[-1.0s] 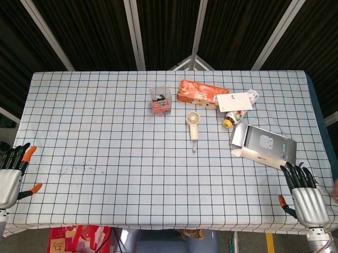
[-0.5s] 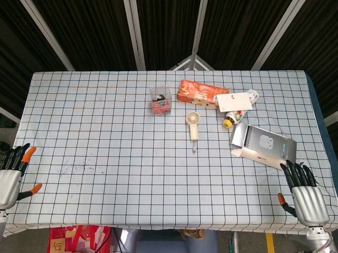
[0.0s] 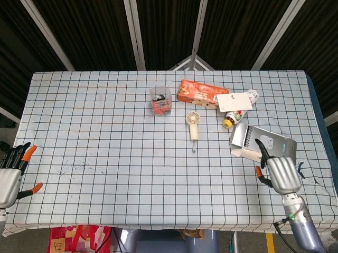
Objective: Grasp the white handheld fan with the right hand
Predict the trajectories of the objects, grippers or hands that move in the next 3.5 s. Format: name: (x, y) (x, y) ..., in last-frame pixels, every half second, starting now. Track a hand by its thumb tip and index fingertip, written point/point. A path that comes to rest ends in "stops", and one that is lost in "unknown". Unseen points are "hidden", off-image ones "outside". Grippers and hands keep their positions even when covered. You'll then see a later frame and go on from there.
right robot hand: (257, 167)/(256, 139) (221, 148)/(216, 126) (207, 146)/(202, 127) (203, 144)/(198, 126) (200, 143)/(196, 125) (198, 143)/(194, 125) (198, 144)/(194, 125) (198, 146)/(195, 126)

